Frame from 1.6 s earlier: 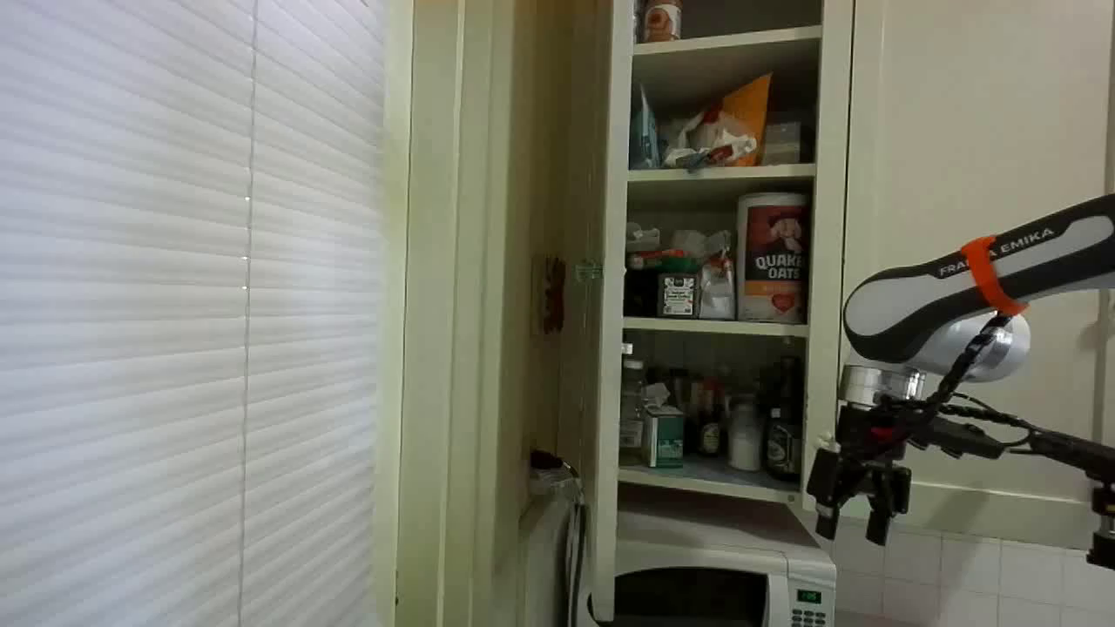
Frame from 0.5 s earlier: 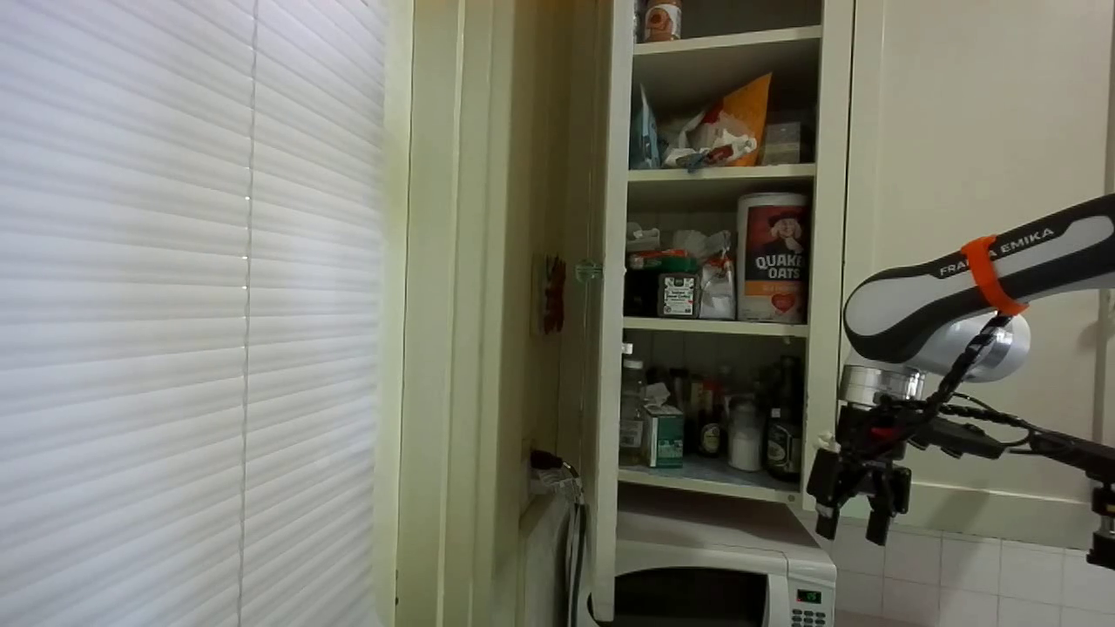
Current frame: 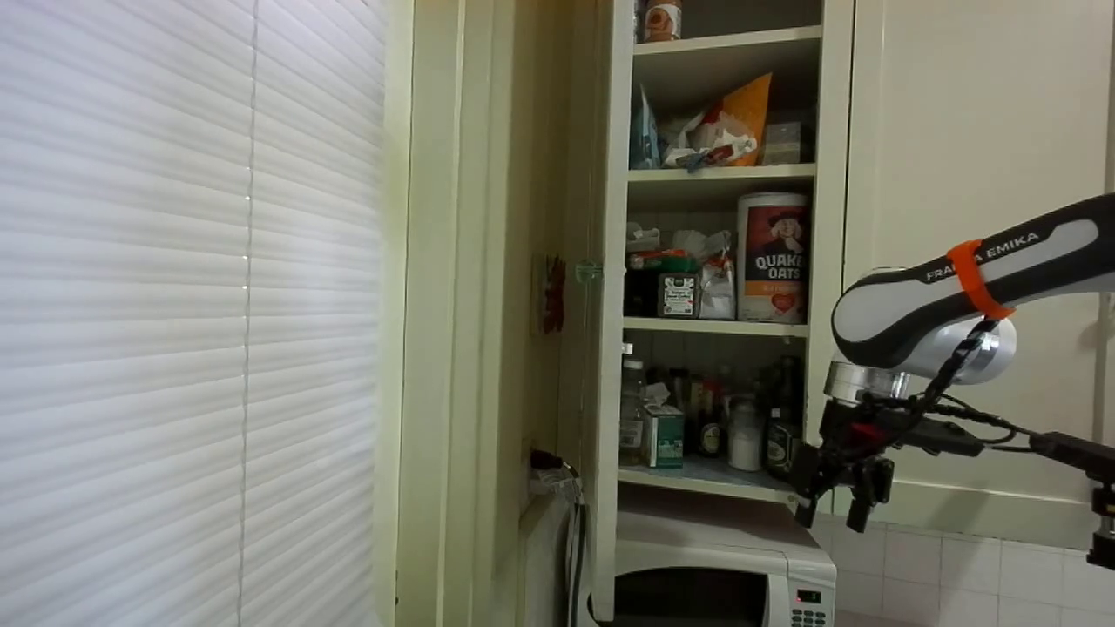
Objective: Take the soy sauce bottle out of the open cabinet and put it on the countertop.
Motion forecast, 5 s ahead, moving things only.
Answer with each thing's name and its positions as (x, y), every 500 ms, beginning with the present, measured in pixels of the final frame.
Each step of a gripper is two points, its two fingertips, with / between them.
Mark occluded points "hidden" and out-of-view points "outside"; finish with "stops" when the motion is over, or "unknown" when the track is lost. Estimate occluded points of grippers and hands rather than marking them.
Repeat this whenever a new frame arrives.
gripper: (853, 528)/(805, 525) (791, 502)/(741, 498) (761, 472)/(712, 464) (763, 444)/(715, 435) (747, 405)/(701, 398) (732, 391)/(686, 385) (731, 401)/(687, 397) (725, 391)/(682, 386) stops

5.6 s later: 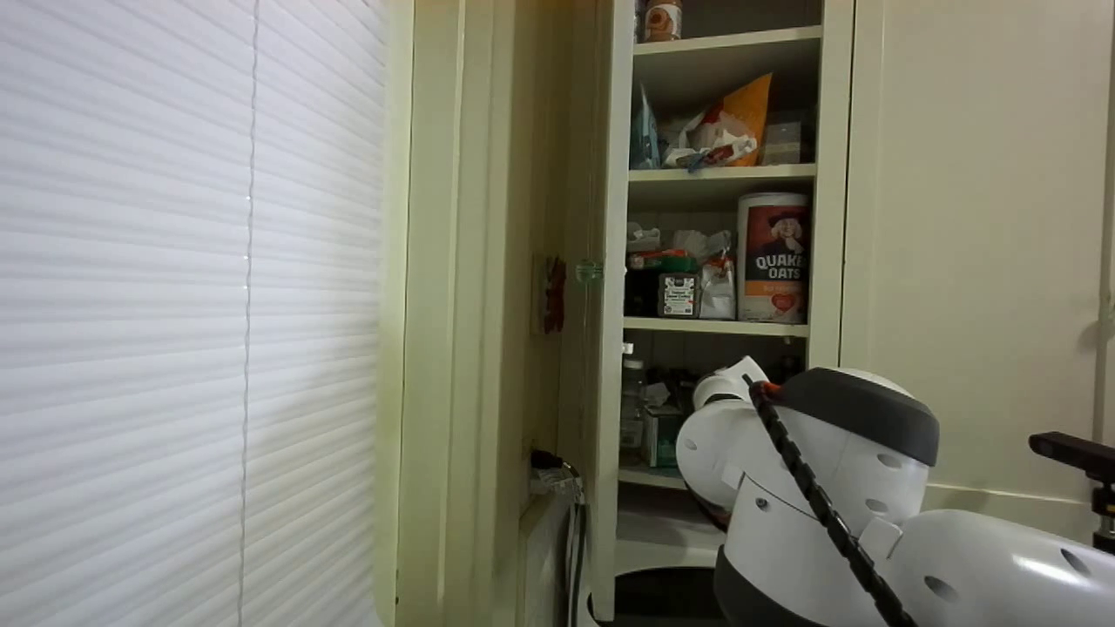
dark soy sauce bottle: hidden hidden hidden hidden hidden hidden hidden hidden hidden (727, 432) (710, 455)
gripper: (731, 389)/(690, 383) (726, 389)/(692, 385) (721, 389)/(697, 387) (716, 389)/(701, 388) (717, 384)/(701, 383) (729, 382)/(713, 382) (732, 388)/(715, 387) (738, 384)/(721, 382) (745, 389)/(728, 387) (746, 400)/(728, 399) (715, 415)/(699, 414)

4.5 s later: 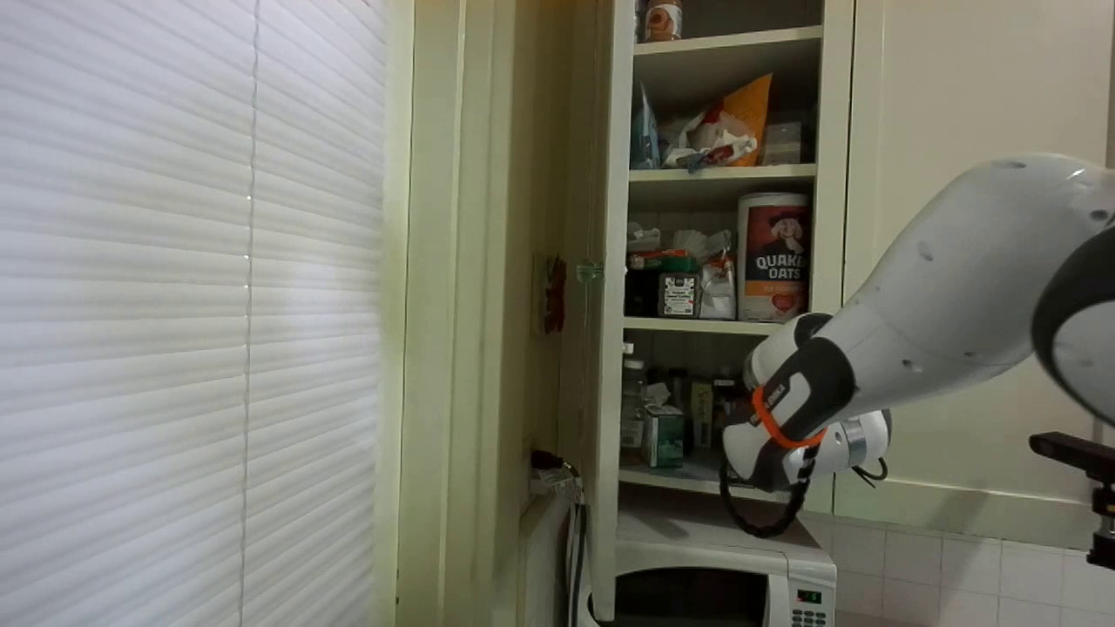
dark soy sauce bottle: (727, 432) (709, 456) (684, 476) (673, 504) (692, 549) (700, 569) (695, 583) (690, 596) (685, 609) (687, 625) (688, 625)
gripper: (746, 401)/(728, 399) (711, 415)/(694, 414) (662, 440)/(647, 439) (662, 447)/(648, 447) (683, 480)/(670, 479) (696, 505)/(683, 505) (688, 518)/(676, 520) (671, 518)/(659, 523) (674, 558)/(663, 565) (678, 589)/(667, 596) (680, 597)/(670, 605)

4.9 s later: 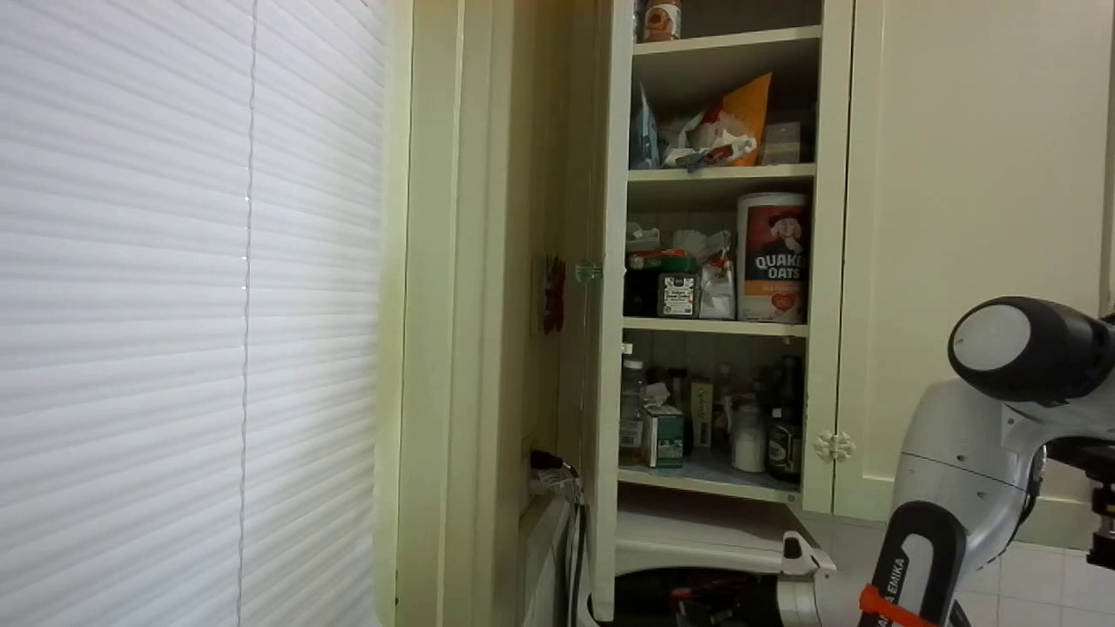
gripper: (680, 595)/(669, 603) (680, 605)/(669, 614) (674, 620)/outside outside outside (664, 622)/outside (671, 621)/outside (679, 605)/outside (702, 584)/(669, 609) (715, 595)/(679, 622) (713, 585)/(671, 610)

